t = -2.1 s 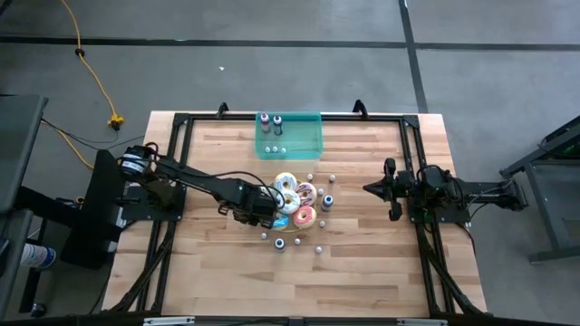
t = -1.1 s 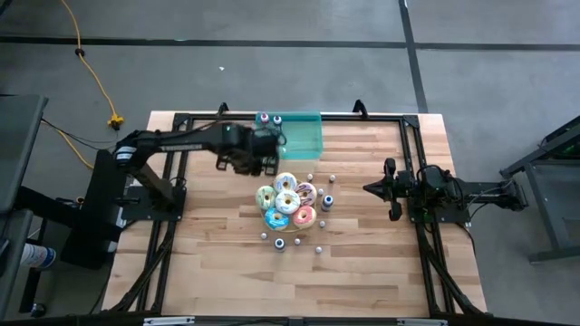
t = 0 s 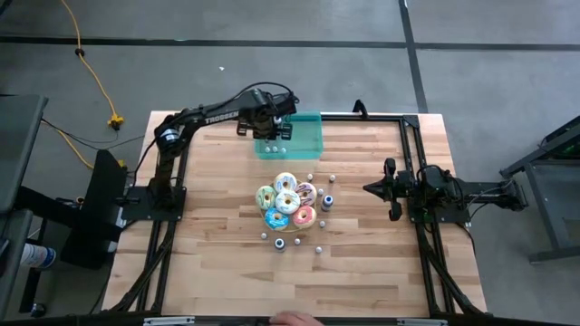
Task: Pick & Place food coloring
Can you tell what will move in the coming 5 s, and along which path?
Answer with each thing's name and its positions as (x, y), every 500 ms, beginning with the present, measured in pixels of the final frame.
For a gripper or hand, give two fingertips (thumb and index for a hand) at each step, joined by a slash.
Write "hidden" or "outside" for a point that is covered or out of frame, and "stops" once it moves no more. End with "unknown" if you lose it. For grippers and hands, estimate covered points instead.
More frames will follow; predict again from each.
human hand: (286, 324)/(270, 319) (288, 323)/(271, 307) (290, 321)/(272, 304) (292, 320)/(273, 302) (294, 320)/(275, 300) (295, 320)/(276, 300) (294, 320)/(275, 301) outside outside outside outside
robot's left gripper: (265, 137)/(267, 137) (265, 137)/(266, 137) (268, 139)/(270, 139) (268, 139)/(269, 139) (269, 145)/(271, 145) (266, 144)/(272, 146) (264, 141)/(271, 143) (264, 134)/(271, 136) (258, 141)/(266, 145) (254, 163)/(262, 167) (243, 188)/(250, 193)

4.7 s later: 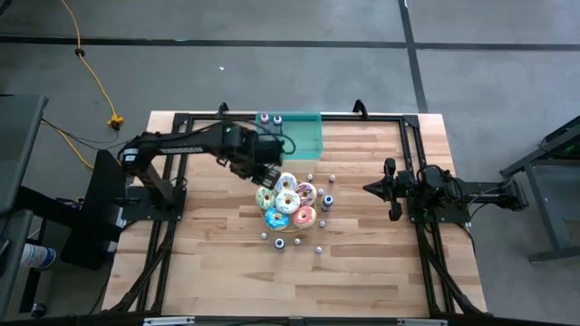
robot's left gripper: (250, 172)/(258, 177) (242, 197)/(249, 203) (245, 212)/(250, 221) (256, 227)/(255, 236) (262, 224)/(260, 232) (265, 229)/(261, 237) (268, 231)/(264, 239) (268, 233)/(264, 240) (267, 236)/(265, 239) (265, 236)/(264, 238) (258, 235)/(259, 238)

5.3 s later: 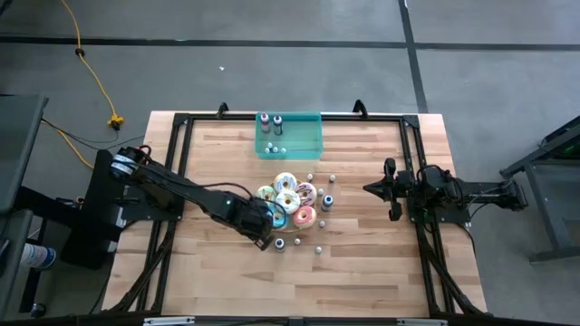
human hand: outside outside outside outside outside outside (315, 324)/(306, 322) (309, 324)/(296, 323) stops
robot's left gripper: (258, 230)/(259, 231) (261, 202)/(263, 203) (264, 158)/(266, 159) (277, 140)/(279, 141) (281, 135)/(283, 135) (278, 134)/(280, 135) (276, 137)/(278, 137) (279, 141)/(281, 142) (278, 143)/(280, 143) (277, 145)/(279, 145) (273, 146)/(279, 147)

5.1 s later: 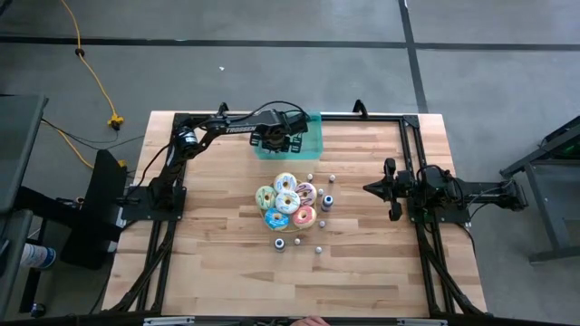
robot's left gripper: (273, 145)/(279, 147) (277, 138)/(285, 141) (288, 129)/(296, 134) (287, 142)/(294, 150) (276, 167)/(280, 178) (260, 200)/(259, 211) (268, 222)/(265, 233) (280, 229)/(276, 240) (284, 234)/(276, 251) stops

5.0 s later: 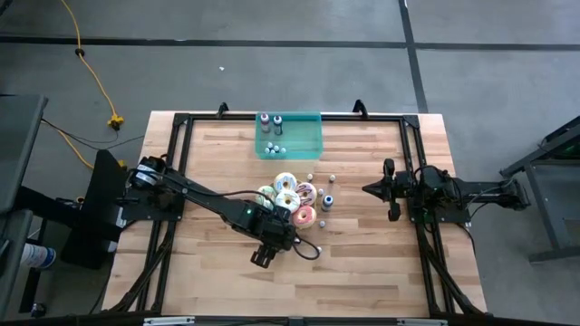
large blue food coloring bottle: (279, 244) (279, 244) (279, 244) hidden hidden hidden hidden (297, 127) (295, 122) (290, 123) (291, 124)
robot's left gripper: (286, 234)/(279, 250) (283, 238)/(279, 248) (284, 241)/(281, 248) (286, 238)/(284, 245) (281, 215)/(284, 222) (285, 172)/(290, 177) (285, 134)/(291, 137) (294, 115)/(300, 116) (290, 115)/(296, 117) stops

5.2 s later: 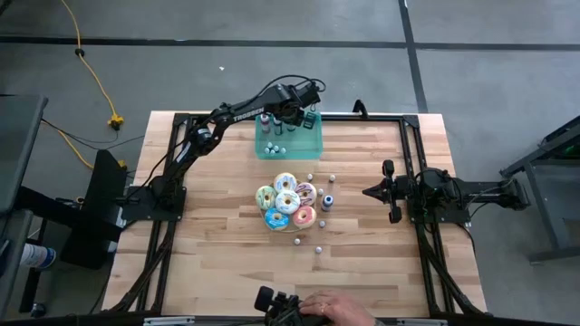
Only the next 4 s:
robot's left gripper: (288, 116)/(293, 118) (288, 119)/(294, 121) (289, 119)/(295, 122) (289, 120)/(296, 124) (290, 111)/(297, 116) (292, 96)/(305, 108) (283, 106)/(295, 122) (269, 139)/(277, 160) (287, 170)/(293, 193)

